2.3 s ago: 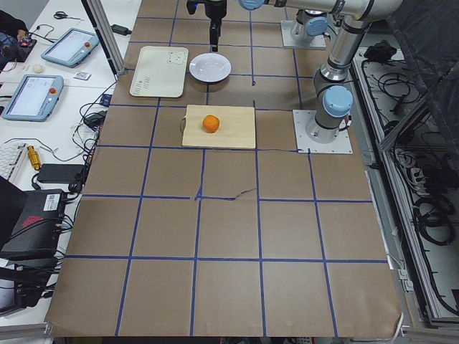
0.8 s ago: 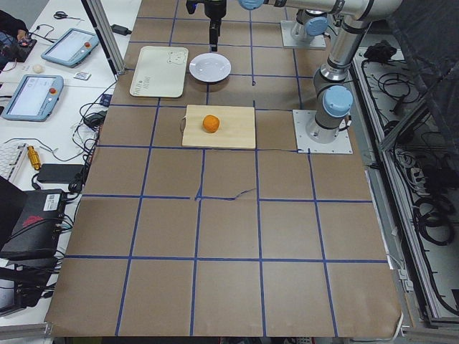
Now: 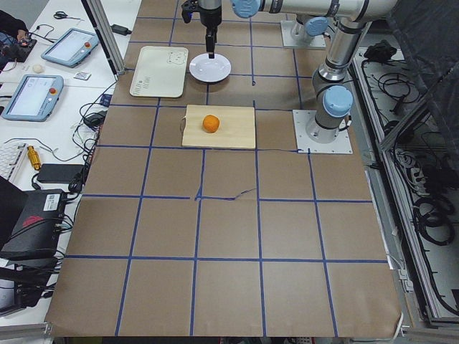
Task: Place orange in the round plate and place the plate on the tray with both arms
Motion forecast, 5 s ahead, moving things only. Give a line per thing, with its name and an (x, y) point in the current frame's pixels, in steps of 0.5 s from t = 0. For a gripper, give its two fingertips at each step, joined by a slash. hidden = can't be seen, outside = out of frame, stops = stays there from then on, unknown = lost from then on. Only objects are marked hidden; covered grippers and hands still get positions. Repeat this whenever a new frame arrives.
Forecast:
orange: (211, 123) (211, 123) (211, 123) (211, 123) (209, 115) (206, 101) (205, 89) (208, 78) (211, 67) stops
robot's left gripper: (212, 58)/(215, 44) (210, 92)/(211, 78) (208, 117)/(213, 104) (206, 126)/(213, 114) (208, 129)/(214, 120) (204, 120)/(209, 111) (206, 85)/(207, 75) (212, 70)/(211, 60) (212, 74)/(211, 61) (209, 60)/(208, 46) (218, 42)/(217, 28)
robot's right gripper: outside outside outside outside outside outside outside outside outside outside (211, 2)/outside

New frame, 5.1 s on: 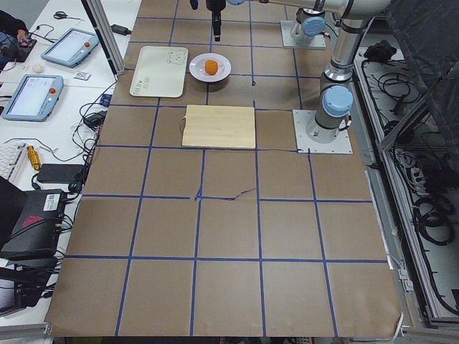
orange: (211, 67) (211, 67) (211, 67) (211, 67) (211, 67) (211, 67) (211, 67) (210, 67) (209, 65) (207, 64) (193, 60)
white round plate: (210, 67) (210, 67) (210, 67) (210, 67) (210, 67) (210, 67) (210, 67) (210, 66) (209, 65) (208, 63) (194, 58)
robot's left gripper: (218, 42)/(218, 28) (215, 51)/(215, 38) (218, 54)/(217, 40) stops
robot's right gripper: (211, 6)/(213, 1) (212, 25)/(211, 25) (218, 37)/(218, 42) (214, 45)/(217, 51) (213, 49)/(216, 54) (214, 52)/(217, 57) (215, 55)/(217, 59) (216, 58)/(218, 61) (217, 60)/(218, 61) (217, 57)/(217, 58) (210, 47)/(211, 47)

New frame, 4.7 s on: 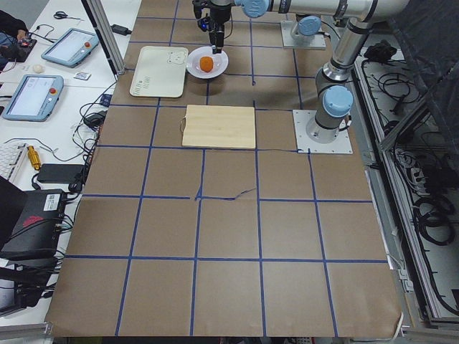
orange: (207, 64) (186, 58) (165, 52) (161, 55) (162, 61) (163, 64) stops
white round plate: (207, 62) (187, 56) (167, 49) (163, 52) (165, 57) (165, 60) stops
robot's right gripper: (216, 55)/(216, 55) (202, 42)/(203, 42) (176, 38)/(177, 39) (174, 45)/(175, 46) (176, 49)/(177, 50) (176, 51)/(178, 52) (171, 40)/(180, 46) (176, 25)/(184, 27) (198, 4)/outside outside outside

